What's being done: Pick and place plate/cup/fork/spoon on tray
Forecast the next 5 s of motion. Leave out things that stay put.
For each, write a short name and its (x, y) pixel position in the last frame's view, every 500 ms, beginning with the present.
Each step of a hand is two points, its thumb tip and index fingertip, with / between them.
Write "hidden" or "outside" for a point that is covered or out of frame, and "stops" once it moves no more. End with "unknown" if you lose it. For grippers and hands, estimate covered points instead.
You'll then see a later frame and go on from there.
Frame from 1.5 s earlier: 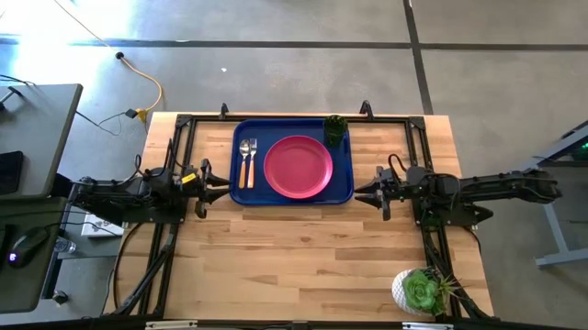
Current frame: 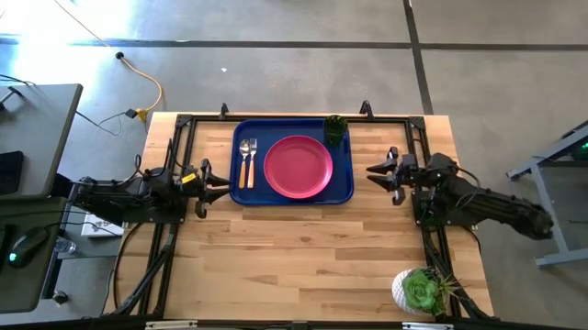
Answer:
human hand: outside outside outside outside outside outside (1, 255)/(8, 245) (7, 248)/(27, 239) stops

